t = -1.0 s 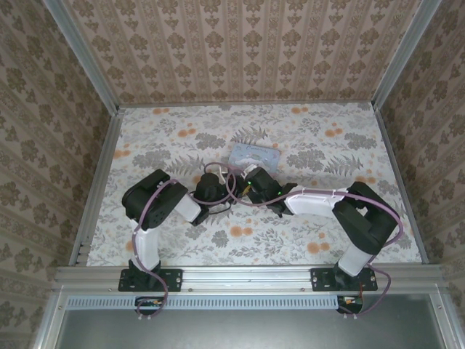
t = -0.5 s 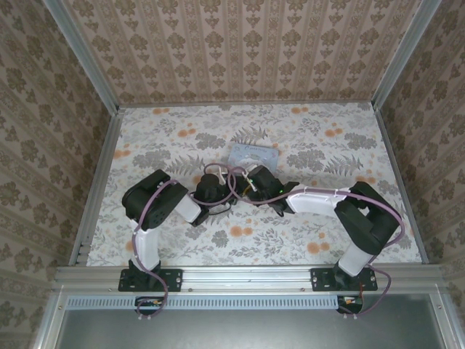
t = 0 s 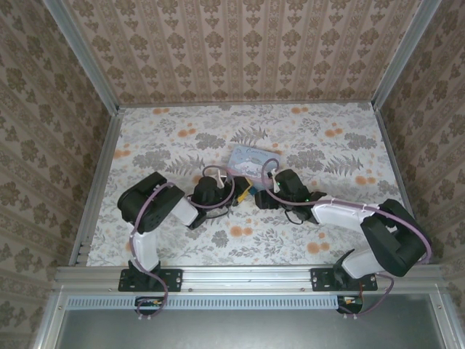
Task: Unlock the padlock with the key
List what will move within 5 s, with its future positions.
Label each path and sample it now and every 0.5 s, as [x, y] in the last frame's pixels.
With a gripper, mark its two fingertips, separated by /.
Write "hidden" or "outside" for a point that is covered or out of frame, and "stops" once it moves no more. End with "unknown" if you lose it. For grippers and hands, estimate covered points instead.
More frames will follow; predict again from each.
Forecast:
light blue tin box: [254, 164] [254, 164] [248, 159] [247, 158] [245, 158] [245, 158] [245, 158] [246, 159] [248, 160] [251, 160] [253, 159]
small blue padlock: [252, 190] [251, 188] [250, 185] [250, 183] [250, 182] [249, 181] [249, 181] [250, 182] [253, 183] [257, 182] [261, 179]
small key: [251, 197] [253, 196] [253, 191] [253, 190] [253, 188] [250, 188] [248, 188] [249, 189] [251, 189] [254, 189] [259, 185]
robot's left gripper: [247, 191]/[251, 184] [241, 185]/[249, 177] [210, 165]/[233, 161] [193, 166]/[218, 163] [194, 167]/[219, 164] [195, 167]/[219, 163] [195, 167]/[219, 163] [195, 167]/[219, 163] [205, 161]/[230, 161] [211, 163]/[236, 167] [216, 163]/[240, 168]
robot's right gripper: [257, 197]/[272, 194] [255, 190]/[269, 192] [256, 172]/[269, 177] [258, 176]/[267, 180] [252, 179]/[260, 181] [248, 181]/[254, 183] [248, 182]/[252, 183] [251, 183]/[251, 183] [255, 185]/[255, 185] [260, 183]/[260, 184] [264, 181]/[264, 181]

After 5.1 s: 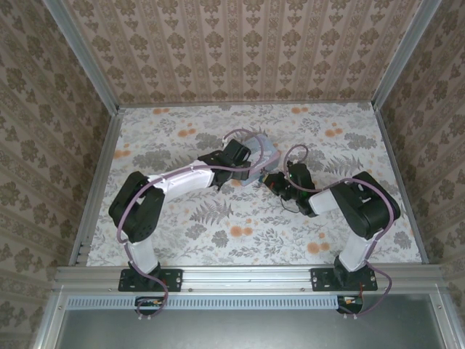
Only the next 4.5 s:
small blue padlock: [262, 178] [271, 169] [290, 172] [311, 182] [320, 187] stops
small key: [259, 185] [267, 174] [286, 174] [305, 185] [311, 191] stops
robot's left gripper: [217, 163]/[241, 168] [222, 162]/[246, 166] [222, 162]/[247, 166] [221, 163]/[246, 167] [217, 156]/[242, 160] [161, 139]/[189, 135] [132, 153]/[161, 149] [132, 173]/[157, 169] [136, 167]/[161, 165] [138, 166]/[163, 165]
robot's right gripper: [265, 180]/[265, 180] [274, 171]/[274, 171] [290, 171]/[290, 172] [310, 182]/[311, 183] [333, 169]/[340, 186] [346, 145]/[361, 164] [324, 159]/[350, 166] [318, 163]/[343, 166] [314, 159]/[339, 160] [314, 159]/[339, 160]

